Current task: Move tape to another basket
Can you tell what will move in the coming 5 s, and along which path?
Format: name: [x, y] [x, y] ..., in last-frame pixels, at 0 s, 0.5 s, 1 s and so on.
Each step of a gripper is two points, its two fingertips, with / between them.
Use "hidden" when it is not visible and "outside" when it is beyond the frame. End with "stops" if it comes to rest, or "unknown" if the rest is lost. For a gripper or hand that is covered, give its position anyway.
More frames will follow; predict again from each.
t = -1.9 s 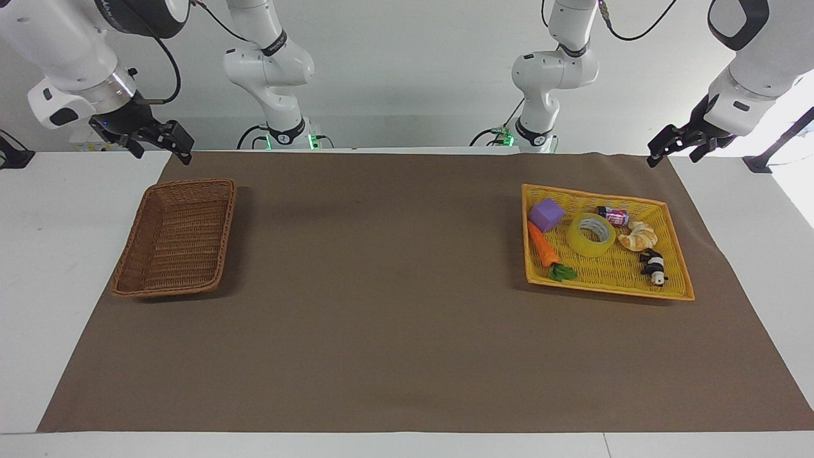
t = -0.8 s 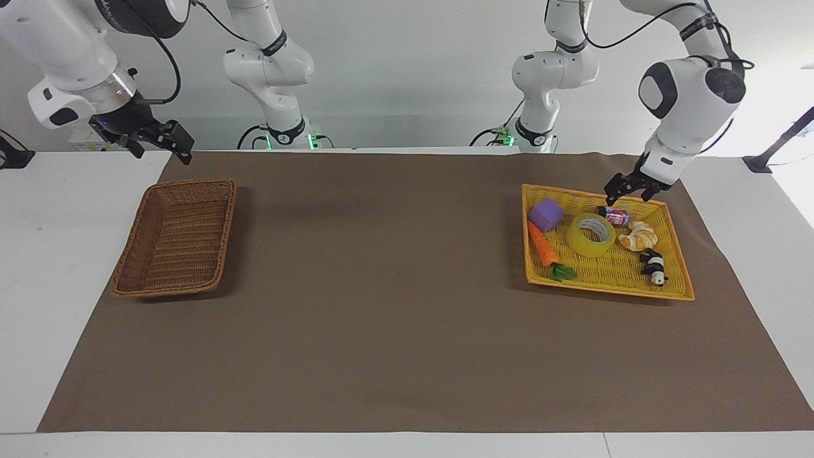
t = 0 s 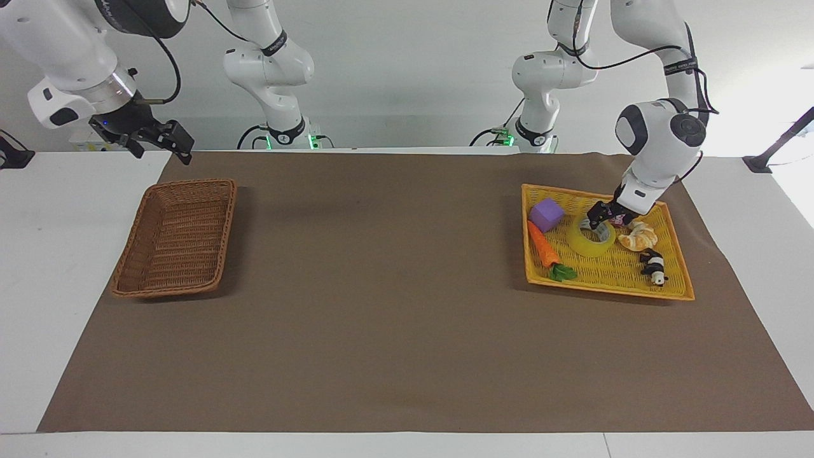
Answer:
yellow tape roll: [590, 234] [590, 234] [590, 234] [590, 234] [595, 225] [559, 217] [487, 210] [444, 196] [434, 192] stops
robot's left gripper: [594, 228]/[625, 223] [594, 231]/[623, 225] [588, 239]/[618, 235] [598, 240]/[607, 239] [608, 232]/[615, 231] [570, 223]/[578, 223] [486, 219]/[493, 219] [454, 206]/[462, 207] [441, 204]/[449, 205] stops
robot's right gripper: [142, 154]/[186, 160] [142, 154]/[186, 160] [142, 154]/[186, 160] [142, 154]/[186, 160] [142, 154]/[186, 160] [142, 154]/[186, 160] [142, 154]/[186, 160] [183, 167]/[222, 158] [305, 190]/[334, 169] [386, 185]/[411, 161] [400, 189]/[424, 167]

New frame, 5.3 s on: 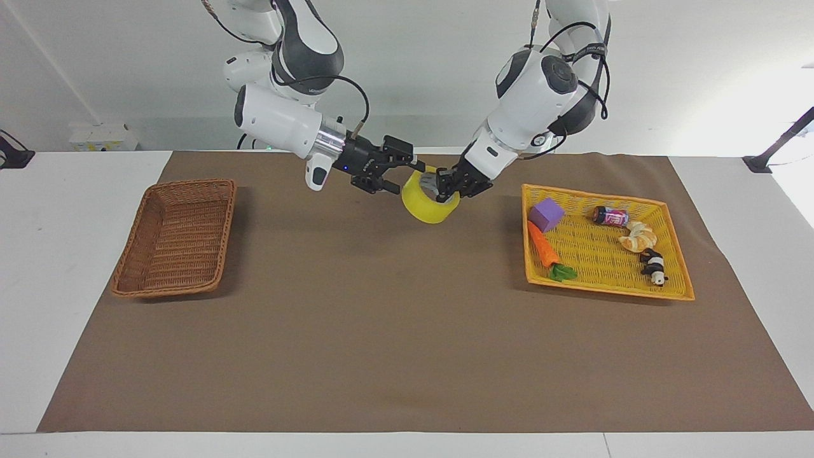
yellow tape roll: [430, 193] [431, 195] [431, 196] [433, 196] [433, 196] [430, 195] [420, 198] [348, 208] [232, 202] [191, 207] [185, 221]
robot's left gripper: [440, 205]/[448, 205] [441, 206]/[448, 206] [441, 206]/[449, 206] [441, 206]/[449, 206] [442, 206]/[450, 206] [440, 204]/[450, 205] [448, 189]/[478, 192] [561, 184]/[592, 181] [642, 185]/[675, 180] [643, 185]/[677, 180] [626, 180]/[666, 176]
robot's right gripper: [400, 189]/[423, 169] [400, 193]/[422, 175] [404, 195]/[426, 177] [405, 195]/[426, 178] [410, 194]/[424, 183] [408, 193]/[422, 181] [401, 196]/[415, 184] [334, 206]/[345, 195] [200, 199]/[208, 189] [171, 208]/[178, 198] [163, 221]/[176, 207]

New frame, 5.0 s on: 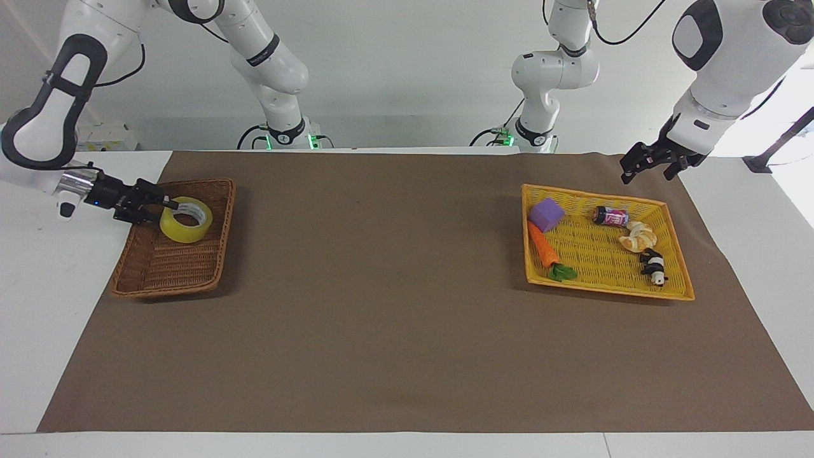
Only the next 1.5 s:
robot's left gripper: [627, 180]/[666, 176] [627, 179]/[667, 175] [628, 179]/[668, 175] [652, 179]/[692, 173]
robot's right gripper: [164, 221]/[177, 207] [135, 210]/[171, 190] [153, 171]/[194, 168] [151, 162]/[199, 164]

